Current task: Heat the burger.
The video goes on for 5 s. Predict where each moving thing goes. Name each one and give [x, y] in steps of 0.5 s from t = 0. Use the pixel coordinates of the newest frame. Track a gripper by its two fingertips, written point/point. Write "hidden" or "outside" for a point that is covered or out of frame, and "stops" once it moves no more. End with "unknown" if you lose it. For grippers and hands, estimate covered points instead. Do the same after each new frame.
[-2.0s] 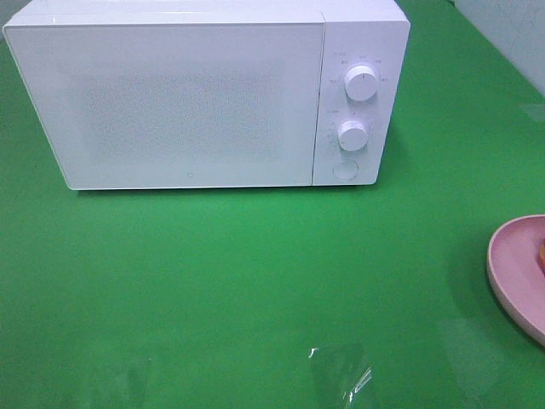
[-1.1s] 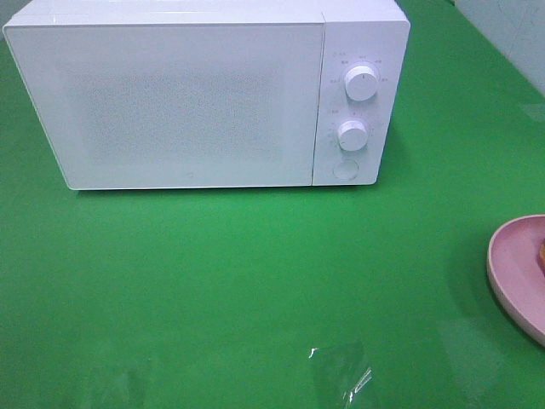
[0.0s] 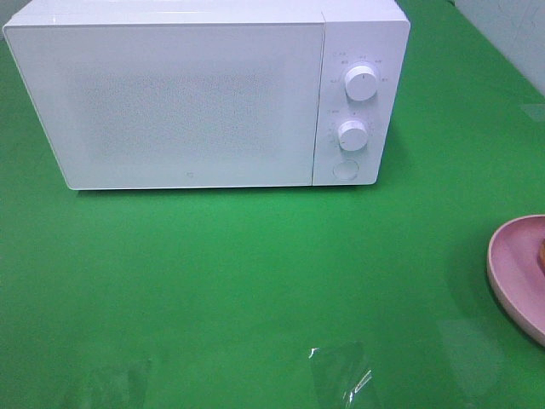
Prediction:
black robot gripper: outside [528, 89]/[535, 78] [519, 111]/[528, 95] [446, 138]/[455, 127] [381, 148]/[389, 139] [374, 160]/[380, 152] [380, 174]/[383, 166] [383, 185]/[384, 177] [371, 183]/[372, 175] [359, 181]/[360, 173] [350, 179]/[351, 172]

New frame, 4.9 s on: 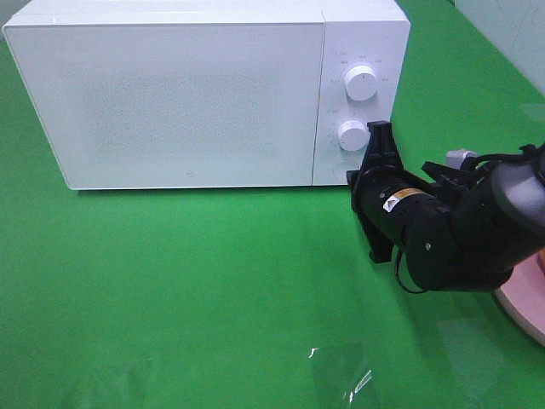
white microwave door: [170, 106] [170, 106] [170, 106] [170, 106] [170, 106] [170, 106] [152, 135] [111, 179] [87, 197] [83, 199] [83, 199]
black robot gripper: [350, 180]/[351, 172] [349, 177]/[350, 170] [349, 175]/[350, 168] [349, 177]/[351, 170] [344, 173]/[345, 166] [339, 171]/[341, 164] [337, 172]/[339, 164] [337, 172]/[339, 164] [332, 171]/[333, 162] [328, 185]/[333, 178] [363, 220]/[372, 212]

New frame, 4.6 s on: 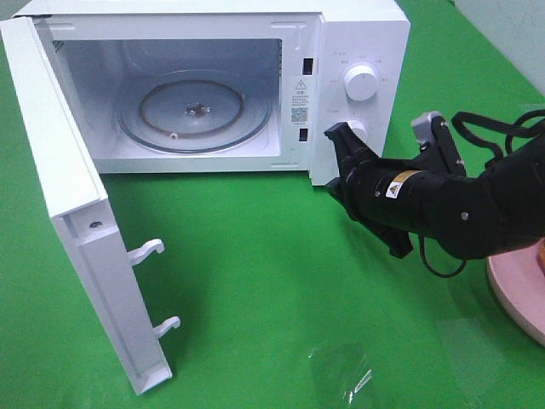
pink plate: [525, 274] [525, 274] [525, 274] [525, 274] [525, 274] [525, 274] [525, 274] [525, 274] [525, 274] [530, 285] [536, 281]
black robot gripper: [328, 189]/[333, 181] [371, 228]/[381, 220] [415, 267]/[430, 258] [473, 270]/[494, 260] [470, 269]/[506, 255] [479, 271]/[517, 253] [473, 283]/[525, 261] [462, 297]/[533, 272] [465, 317]/[531, 295] [494, 309]/[516, 300] [509, 306]/[524, 295]

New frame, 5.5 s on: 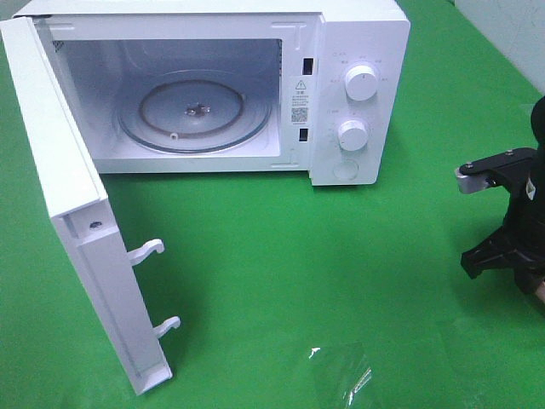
pink plate: [542, 274] hidden hidden [535, 281] [517, 268] [495, 254] [459, 236] [422, 218] [382, 207] [350, 207] [341, 208]
burger with lettuce: hidden hidden hidden hidden hidden hidden hidden hidden [348, 165] [311, 169] [306, 173]
black robot gripper: [525, 292]/[537, 285] [536, 290]/[543, 282] [529, 299]/[539, 289] [508, 305]/[517, 293] [499, 300]/[506, 287] [488, 294]/[493, 279] [469, 279]/[474, 263] [449, 264]/[454, 248] [425, 256]/[431, 239] [403, 256]/[411, 239] [401, 250]/[411, 234]

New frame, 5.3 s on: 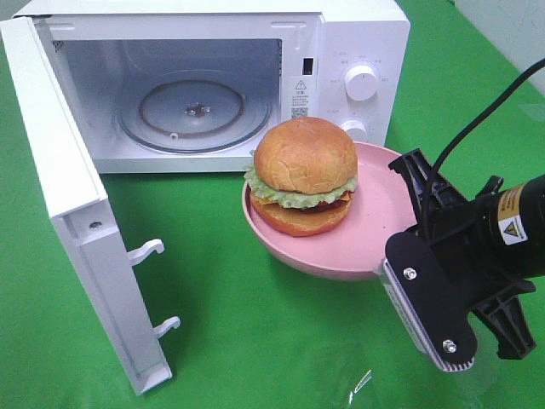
pink plate: [336, 209] [325, 210] [320, 197] [292, 184] [259, 171] [237, 158] [215, 144] [203, 141] [193, 126] [184, 115] [180, 112]
burger with lettuce: [302, 176] [290, 178] [288, 166] [264, 153] [231, 141] [208, 128] [184, 115] [175, 113] [168, 96] [162, 84] [159, 84]
black robot gripper: [399, 247]/[410, 232] [392, 247]/[403, 232] [383, 233]/[393, 218] [349, 216]/[359, 202] [311, 201]/[319, 188] [283, 186]/[291, 173] [255, 171]/[263, 158] [232, 161]/[238, 149] [218, 153]/[224, 141] [205, 147]/[211, 135] [198, 146]/[205, 134]

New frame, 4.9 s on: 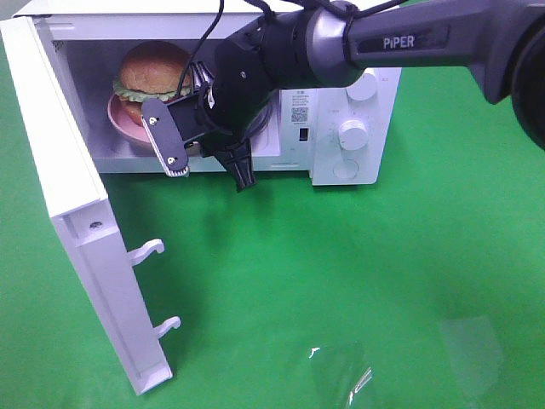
pink plate: [177, 112] [193, 115] [197, 112] stops
burger with lettuce: [156, 84] [173, 86] stops
black robot gripper: [196, 145]/[203, 133] [208, 148]/[214, 136] [211, 142]/[216, 130] [211, 153]/[216, 117] [221, 172]/[226, 125] [239, 185]/[244, 137] [258, 172]/[273, 155] [306, 180]/[343, 178] [388, 230]/[440, 223] outside outside

